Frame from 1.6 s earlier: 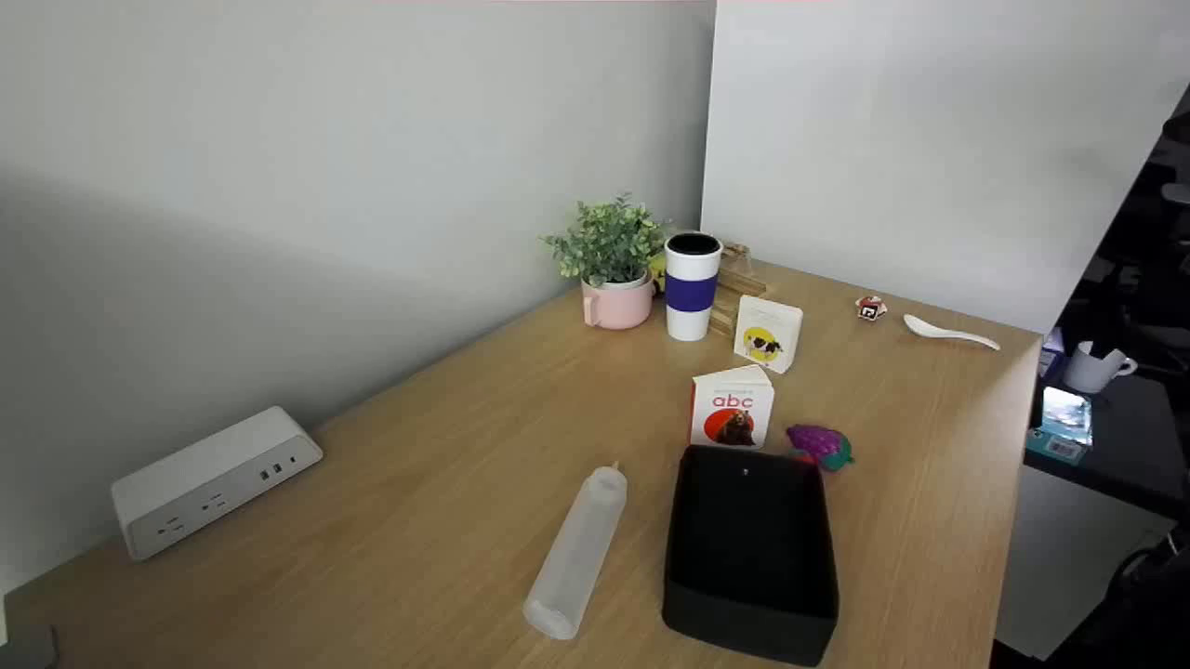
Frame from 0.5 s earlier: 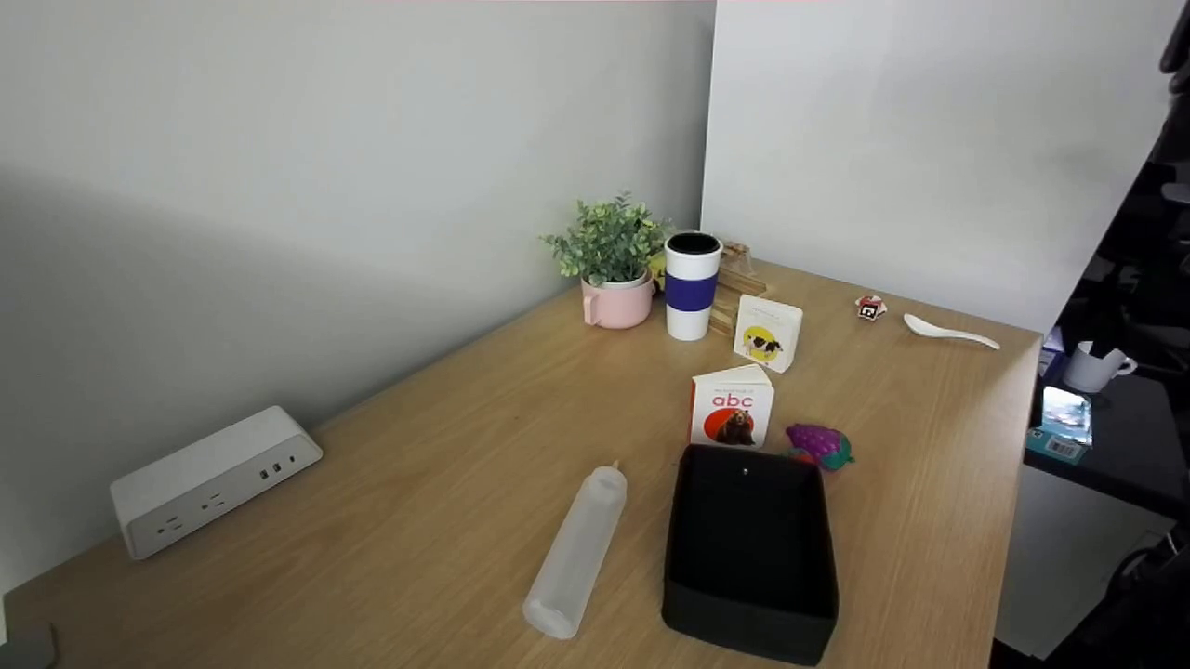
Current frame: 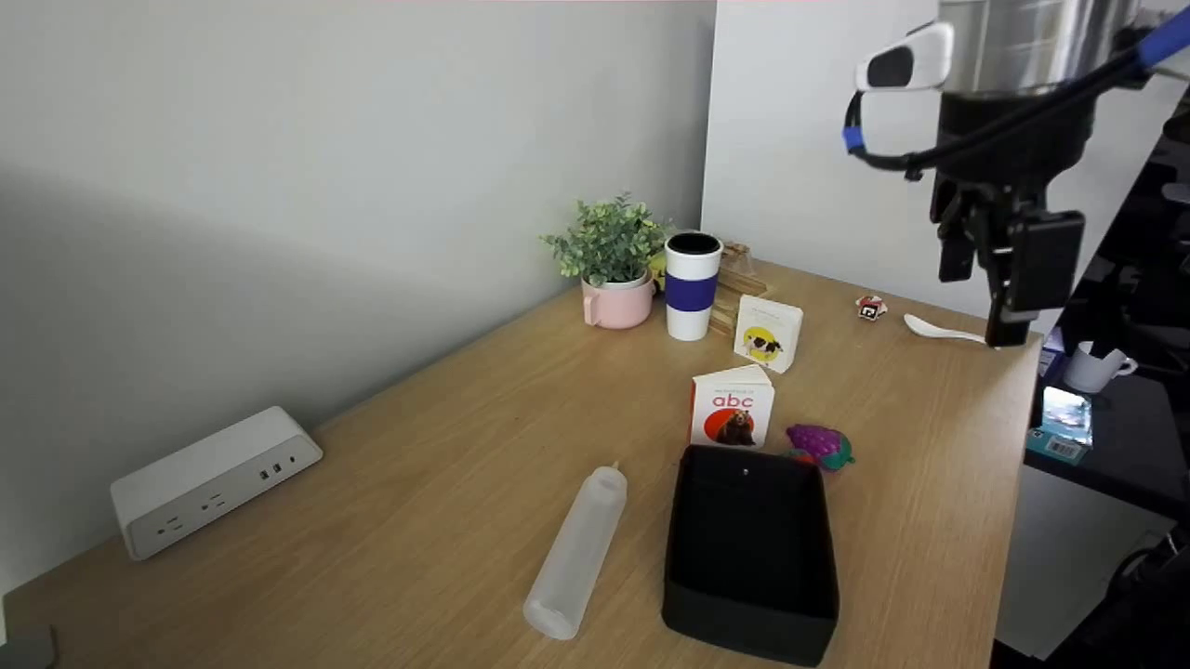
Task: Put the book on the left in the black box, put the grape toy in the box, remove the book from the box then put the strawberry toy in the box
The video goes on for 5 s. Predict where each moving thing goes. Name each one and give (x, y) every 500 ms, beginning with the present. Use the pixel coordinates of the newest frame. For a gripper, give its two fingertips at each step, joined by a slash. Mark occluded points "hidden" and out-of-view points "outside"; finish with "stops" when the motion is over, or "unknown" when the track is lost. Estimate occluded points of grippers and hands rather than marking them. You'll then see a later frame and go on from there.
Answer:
gripper: (952, 279)/(1001, 337) (922, 296)/(972, 352) (834, 300)/(837, 349) (817, 331)/(804, 374) (826, 335)/(828, 382) (822, 353)/(849, 399) (780, 341)/(798, 388) (715, 357)/(744, 403) (724, 364)/(765, 404) (729, 346)/(768, 385) (730, 360)/(766, 397)

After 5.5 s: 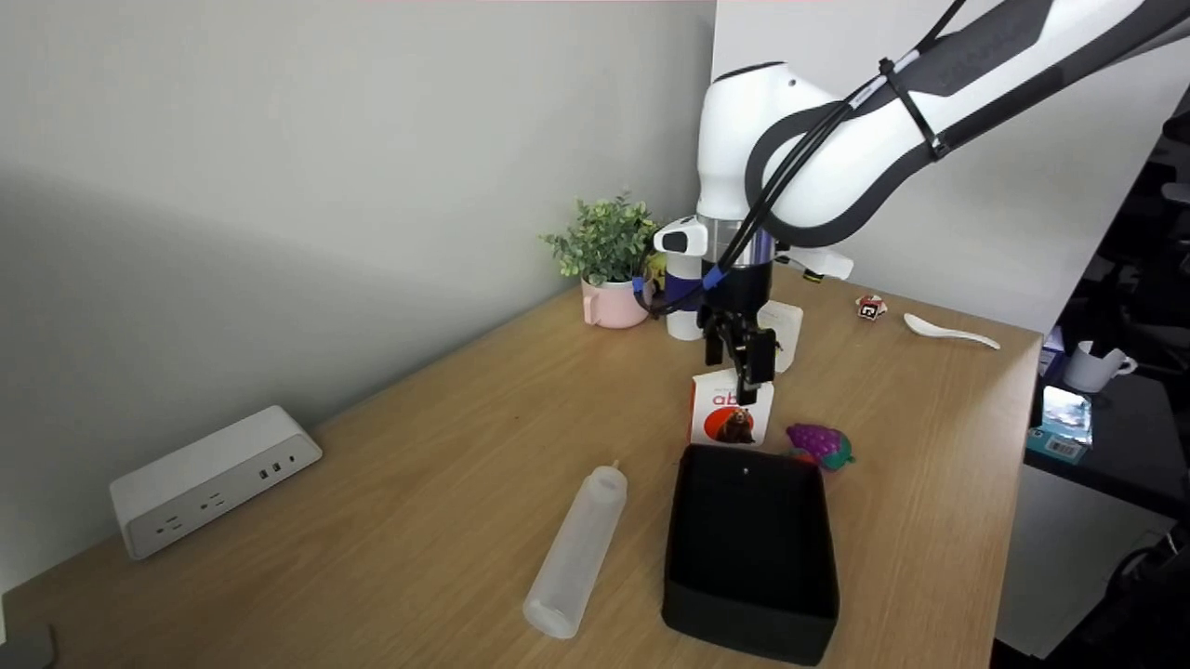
white abc book with bear cover: (731, 409) (728, 405) (721, 400) (716, 368) (734, 356) (749, 388) (753, 445) (738, 457) (730, 457) stops
gripper: (715, 368)/(747, 404) (706, 369)/(731, 396) (714, 388)/(721, 396) (706, 350)/(709, 356) (729, 325)/(733, 333) (739, 369)/(744, 378) (750, 437)/(756, 446) (726, 439)/(731, 447) (712, 431)/(716, 440) (706, 416)/(725, 452) (700, 379)/(724, 430)

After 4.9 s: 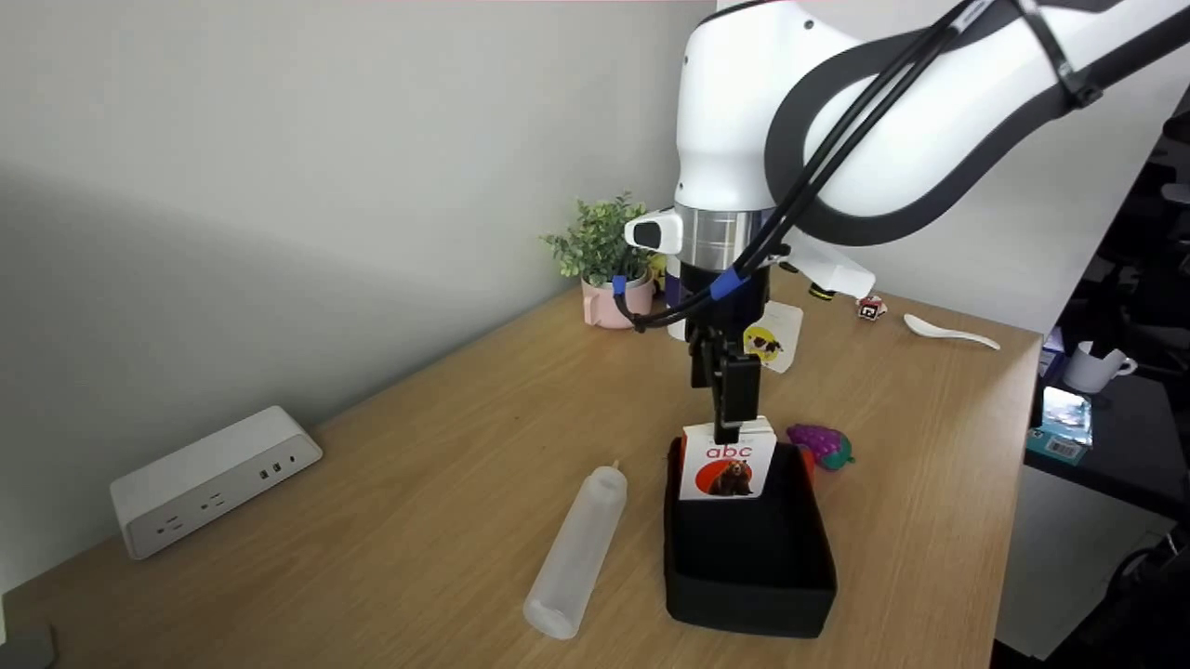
gripper: (700, 389)/(725, 440) (723, 355)/(744, 406) (793, 369)/(817, 419) (791, 373)/(816, 423) (798, 403)/(823, 455) (823, 430)/(871, 479) (837, 426)/(899, 470) (812, 429)/(866, 478) (799, 420)/(843, 467) (800, 419)/(843, 466) (811, 438)/(842, 472)

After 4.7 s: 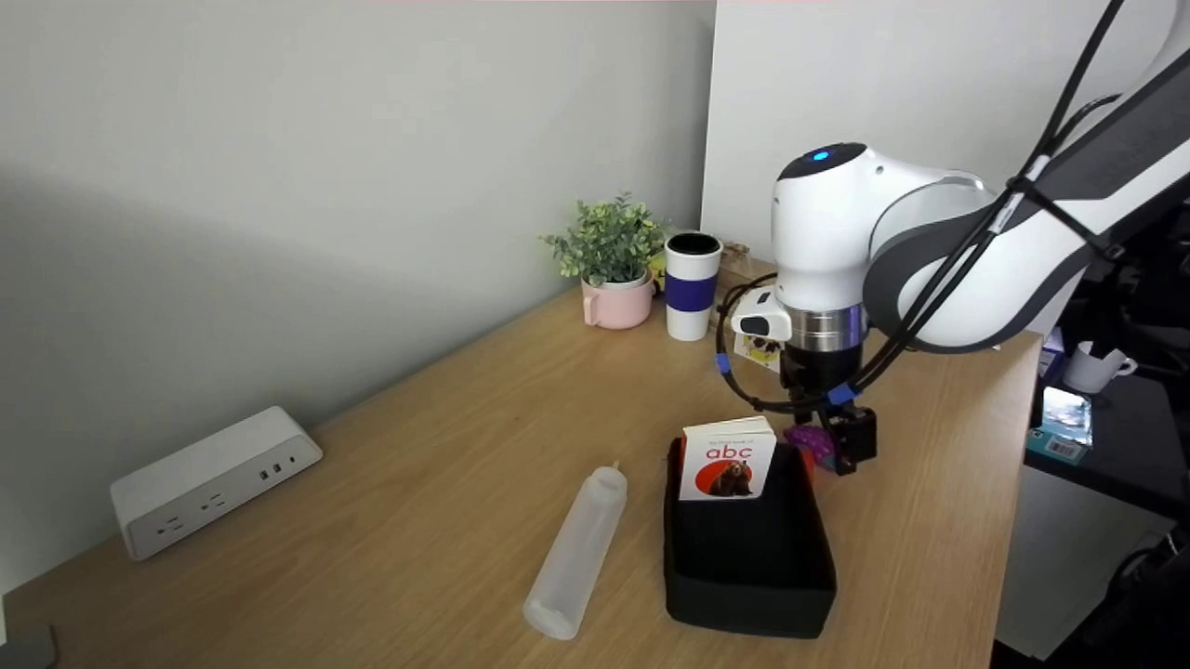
white abc book with bear cover: (727, 459) (727, 459) (727, 459) (727, 459) (727, 459) (727, 459) (721, 458) (703, 455) (689, 453) stops
purple grape toy: (816, 446) (813, 443) (809, 441) (809, 411) (804, 404) (797, 420) (780, 448) (751, 461) (724, 505) (715, 527) (714, 530)
black fabric box: (747, 537) (747, 537) (747, 537) (747, 537) (747, 537) (747, 537) (745, 536) (734, 535) (724, 535) stops
gripper: (803, 425)/(845, 471) (815, 443)/(839, 470) (812, 440)/(836, 467) (811, 410)/(831, 439) (810, 388)/(830, 422) (798, 414)/(823, 453) (784, 446)/(810, 485) (755, 455)/(779, 492) (739, 451)/(772, 501) (735, 441)/(778, 507) (736, 440)/(778, 506)

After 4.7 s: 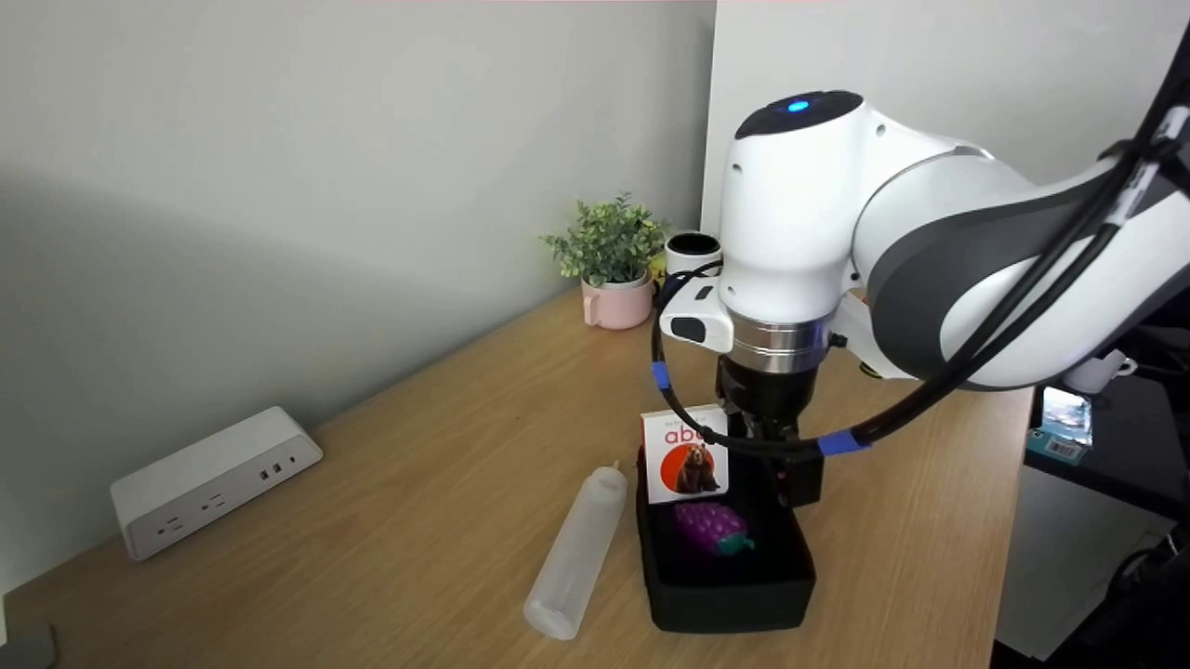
gripper: (735, 441)/(778, 507) (737, 435)/(778, 502) (764, 404)/(802, 479) (774, 387)/(809, 462) (764, 379)/(797, 450) (709, 346)/(741, 404) (652, 351)/(688, 398) (650, 379)/(683, 423) (662, 414)/(696, 456) (667, 431)/(686, 454) (668, 436)/(673, 442)

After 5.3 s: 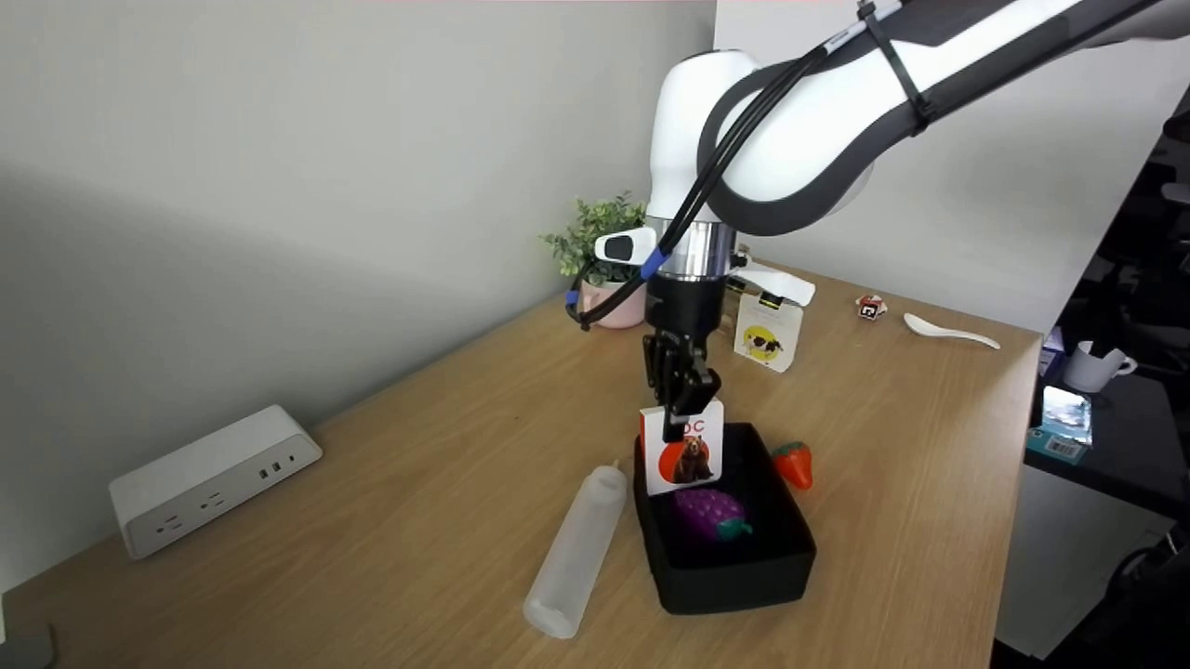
white abc book with bear cover: (682, 446) (682, 427) (693, 404) (719, 374) (739, 362) (740, 389) (740, 407) stops
gripper: (666, 435)/(672, 441) (661, 423)/(666, 430) (670, 390)/(676, 398) (705, 342)/(708, 349) (727, 347)/(726, 353) (730, 391)/(728, 397) (728, 392)/(726, 398) (727, 384)/(719, 402) (725, 363)/(710, 399) (726, 371)/(709, 410) (764, 403)/(746, 452)

